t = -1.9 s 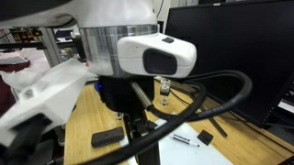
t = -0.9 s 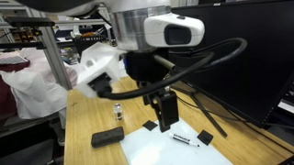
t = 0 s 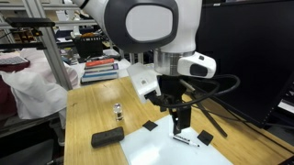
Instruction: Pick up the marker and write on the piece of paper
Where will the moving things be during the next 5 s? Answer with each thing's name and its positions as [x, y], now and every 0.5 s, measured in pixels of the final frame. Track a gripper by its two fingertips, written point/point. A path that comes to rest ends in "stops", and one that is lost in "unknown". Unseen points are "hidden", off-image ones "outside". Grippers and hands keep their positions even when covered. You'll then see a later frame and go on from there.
gripper: [178, 131]/[164, 112] [182, 136]/[172, 115] [185, 137]/[177, 118] [184, 139]/[177, 119] [185, 143]/[183, 123] [186, 146]/[187, 125] [185, 145]/[186, 125] [185, 150]/[187, 129] [182, 150]/[185, 130] [181, 147]/[185, 129] [189, 151]/[191, 133]

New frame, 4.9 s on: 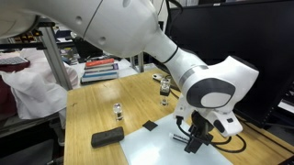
black and white marker: [184, 140] [184, 140] [184, 140] [184, 140] [184, 140] [184, 141] [183, 140] [181, 136] [169, 134] [158, 133] [154, 131]
gripper: [188, 151]/[190, 133] [188, 148]/[192, 131] [188, 149]/[194, 132] [183, 151]/[190, 133] [183, 150]/[188, 137] [183, 145]/[185, 141] [184, 142]/[185, 139] [183, 138]/[182, 133] [173, 134]/[172, 129] [155, 137]/[154, 132] [159, 135]/[157, 130]

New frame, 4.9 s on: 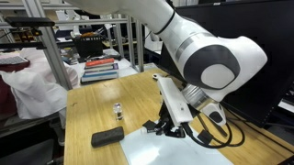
black and white marker: [155, 131] [152, 131] [149, 135] [147, 139] [148, 137] [146, 142] [147, 147] [150, 151] [155, 154] [157, 156] [154, 156]
gripper: [159, 135]/[157, 130] [156, 136]/[155, 131] [142, 134]/[141, 129] [149, 143]/[148, 137] [150, 141]/[149, 136] [148, 147]/[147, 141] [146, 153]/[146, 148] [150, 155]/[149, 150] [156, 159]/[155, 153] [158, 161]/[156, 155] [155, 161]/[153, 155]

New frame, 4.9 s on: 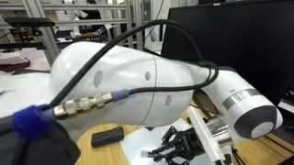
black and white marker: [154, 155] [153, 157] [152, 158] [153, 157] [154, 157] [154, 155] [153, 154] [155, 154] [156, 153] [158, 151] [160, 148]
gripper: [155, 160]/[154, 154] [153, 162]/[152, 156] [152, 162]/[151, 156] [155, 161]/[153, 155] [155, 161]/[153, 155] [154, 159]/[153, 153] [154, 159]/[153, 153] [156, 159]/[155, 153] [156, 159]/[154, 153] [161, 154]/[160, 148] [161, 152]/[159, 146]

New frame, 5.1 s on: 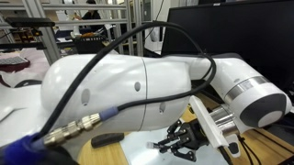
black and white marker: [160, 147] [164, 146] [167, 144] [170, 143] [174, 138] [176, 137] [171, 134] [163, 128] [155, 122] [148, 127] [143, 140]
gripper: [161, 152]/[160, 146] [164, 150]/[162, 145] [165, 152]/[164, 147] [172, 148]/[171, 143] [176, 143]/[175, 138] [178, 142]/[176, 137] [178, 143]/[176, 138] [178, 133]/[177, 128] [153, 126]/[153, 122] [152, 127]/[152, 123] [143, 145]/[142, 141]

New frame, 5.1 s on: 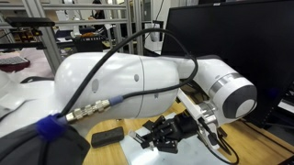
black and white marker: [142, 141] [141, 145] [139, 147] [138, 148] [140, 152] [143, 155] [146, 156] [146, 157] stops
gripper: [142, 146]/[141, 142] [141, 150]/[140, 144] [139, 152]/[138, 147] [137, 153]/[136, 148] [140, 158]/[139, 153] [144, 161]/[143, 156] [146, 160]/[145, 155] [147, 161]/[146, 156] [148, 163]/[146, 159] outside/[146, 160] [150, 163]/[147, 158]

